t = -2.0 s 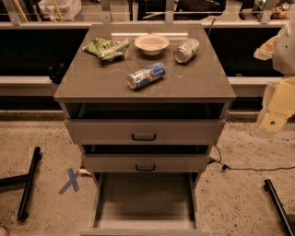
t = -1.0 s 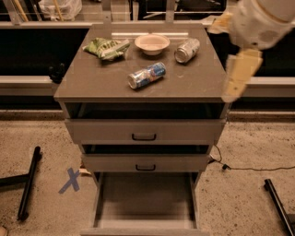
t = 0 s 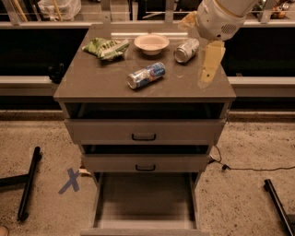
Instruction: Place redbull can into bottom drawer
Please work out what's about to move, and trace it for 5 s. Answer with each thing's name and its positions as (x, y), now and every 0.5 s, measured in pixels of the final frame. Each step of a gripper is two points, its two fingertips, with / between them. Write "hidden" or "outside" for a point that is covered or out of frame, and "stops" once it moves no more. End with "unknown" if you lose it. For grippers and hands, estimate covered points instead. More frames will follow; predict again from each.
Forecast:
blue and silver Red Bull can: (146, 76) (146, 76) (146, 76) (146, 76) (146, 76) (146, 76) (146, 76) (147, 76) (148, 77) (156, 74) (158, 77)
gripper with yellow fingers: (202, 87)/(178, 27) (193, 86)/(167, 35) (183, 88)/(156, 41) (172, 90)/(145, 46) (161, 92)/(134, 52) (157, 94)/(132, 56) (152, 94)/(131, 62) (147, 92)/(132, 67) (142, 89)/(133, 72) (150, 87)/(140, 70) (151, 91)/(141, 74)

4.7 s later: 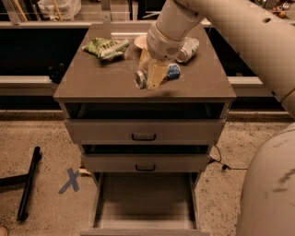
blue and silver Red Bull can: (157, 76) (158, 78) (156, 85) (146, 111) (138, 127) (135, 139) (141, 154) (147, 172) (148, 182) (153, 189) (157, 193)
gripper with yellow fingers: (150, 89)/(140, 72) (151, 91)/(141, 74) (147, 98)/(140, 80) (136, 122)/(131, 104) (127, 137)/(123, 119) (123, 149)/(120, 131) (128, 163)/(127, 146) (132, 178)/(133, 162) (133, 187)/(136, 171) (139, 193)/(141, 179) (145, 195)/(147, 184)

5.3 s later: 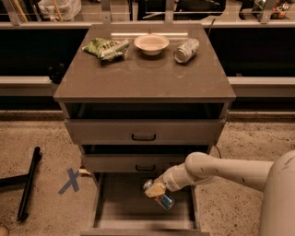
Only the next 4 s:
blue and silver Red Bull can: (159, 195) (159, 195) (162, 195) (163, 197) (163, 198) (159, 201) (157, 204) stops
gripper with yellow fingers: (147, 196)/(149, 185) (147, 196)/(149, 186) (151, 196)/(153, 186) (152, 197)/(155, 187) (153, 197)/(155, 188) (149, 199)/(152, 191) (147, 201)/(150, 194) (148, 201)/(151, 194) (149, 201)/(153, 193)

